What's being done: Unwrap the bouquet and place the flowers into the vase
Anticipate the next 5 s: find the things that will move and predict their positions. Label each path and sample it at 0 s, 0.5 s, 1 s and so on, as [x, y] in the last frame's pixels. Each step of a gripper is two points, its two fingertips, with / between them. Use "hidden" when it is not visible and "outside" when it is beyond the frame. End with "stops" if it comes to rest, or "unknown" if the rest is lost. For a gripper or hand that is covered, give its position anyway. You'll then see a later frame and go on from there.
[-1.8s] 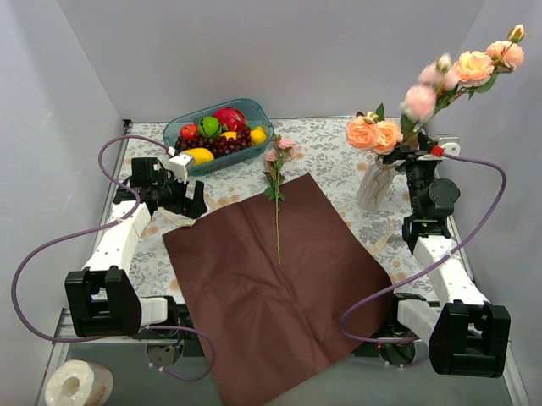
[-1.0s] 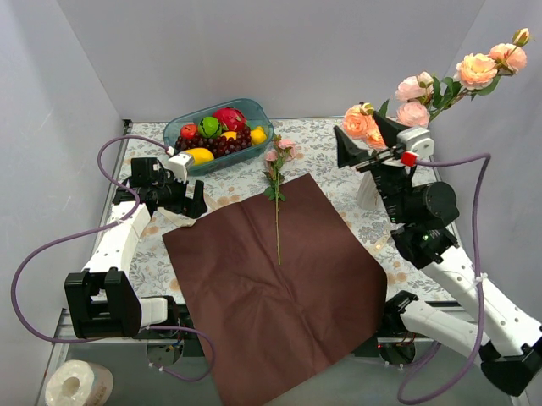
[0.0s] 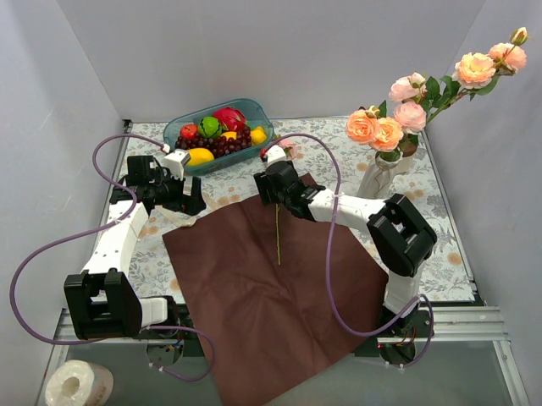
pink rose stem with green leaves: [278, 176] [279, 176] [278, 173] [278, 170] [335, 101] [387, 43] [413, 46] [439, 50] [430, 49] [423, 47] [361, 60]
robot's left gripper: [181, 198]/[206, 205] [180, 198]/[205, 206] [179, 198]/[204, 207] [178, 199]/[203, 209] [176, 199]/[202, 209] [176, 196]/[202, 206] [181, 192]/[206, 201] [184, 190]/[207, 198] [184, 188]/[208, 196] [185, 189]/[208, 197] [187, 179]/[210, 188]
robot's right gripper: [264, 192]/[283, 184] [266, 202]/[280, 196] [272, 198]/[274, 197] [282, 182]/[282, 182] [281, 133]/[281, 133] [428, 64]/[428, 64] [517, 78]/[517, 78] [442, 76]/[442, 76] [429, 84]/[429, 84] [414, 87]/[414, 87] [406, 80]/[406, 80]

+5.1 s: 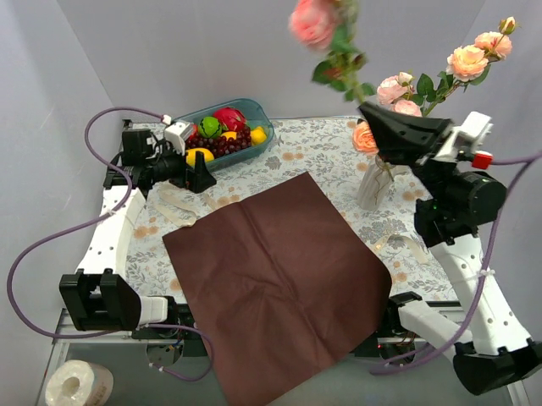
pink rose stem with green leaves: [340, 64] [270, 150] [275, 178] [282, 205] [288, 232] [286, 232] [273, 185] [339, 98] [486, 68] [476, 55] [469, 61]
robot's left gripper: [195, 170]/[218, 181] [192, 198]/[218, 209] [153, 200]/[182, 202] [151, 190]/[181, 193] [151, 189]/[180, 193] [148, 189]/[177, 193] [148, 188]/[178, 193] [148, 184]/[178, 190] [154, 177]/[182, 183] stops
robot's right gripper: [362, 101]/[362, 101] [288, 172]/[288, 172] [299, 235]/[299, 235] [293, 248]/[300, 243] [293, 252]/[304, 243] [296, 248]/[300, 246] [284, 225]/[284, 225] [318, 109]/[318, 109] [467, 88]/[467, 88] [450, 82]/[450, 82] [440, 90]/[440, 90]

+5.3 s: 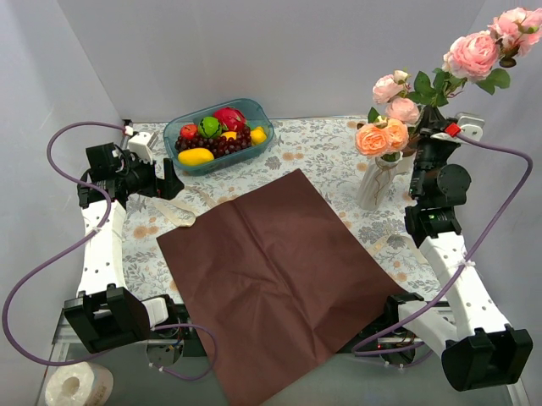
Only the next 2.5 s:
pink rose stem with green leaves: [467, 71] [444, 88] [420, 129] [418, 139] [417, 146] [417, 145]
robot's left gripper: [156, 178]/[183, 184] [156, 178]/[183, 184] [157, 180]/[184, 186] [158, 180]/[185, 187] [157, 177]/[185, 186] [163, 199]/[190, 205]
robot's right gripper: [432, 105]/[432, 105] [416, 119]/[416, 119] [390, 125]/[425, 126] [382, 140]/[416, 141] [373, 193]/[404, 194] [353, 224]/[379, 220]

